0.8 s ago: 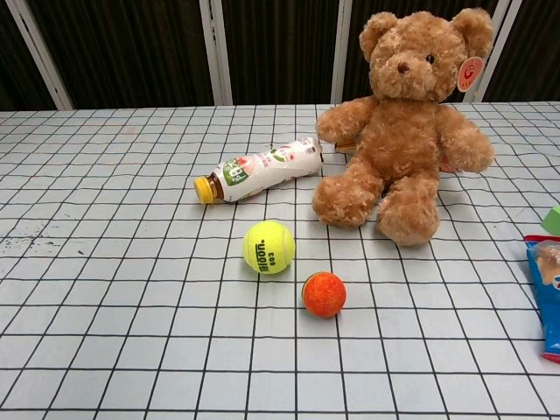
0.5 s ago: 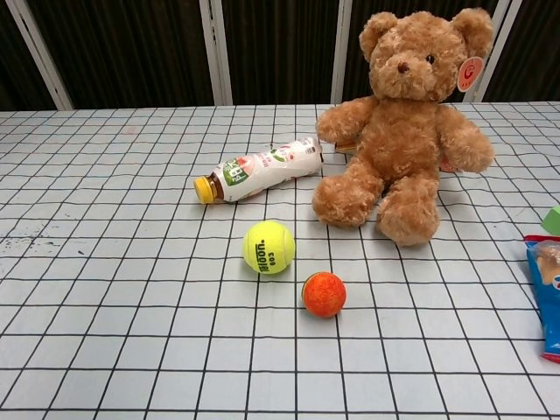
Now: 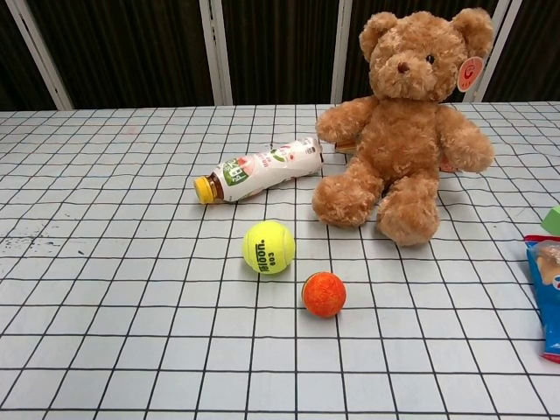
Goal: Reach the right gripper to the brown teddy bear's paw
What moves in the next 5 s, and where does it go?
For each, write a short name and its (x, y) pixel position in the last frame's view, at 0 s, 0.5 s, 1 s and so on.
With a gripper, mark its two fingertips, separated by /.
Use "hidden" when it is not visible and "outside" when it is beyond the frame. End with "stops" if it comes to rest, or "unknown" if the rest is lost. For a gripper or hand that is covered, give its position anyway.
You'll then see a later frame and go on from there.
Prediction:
right gripper: outside outside (527, 178)/(505, 137) (484, 176)/(471, 139) (459, 166)/(453, 141) (455, 154)/(453, 143) (444, 155)/(445, 145) (450, 155)/(452, 146) (453, 156)/(455, 148) (454, 161)/(456, 152) (458, 166)/(461, 157)

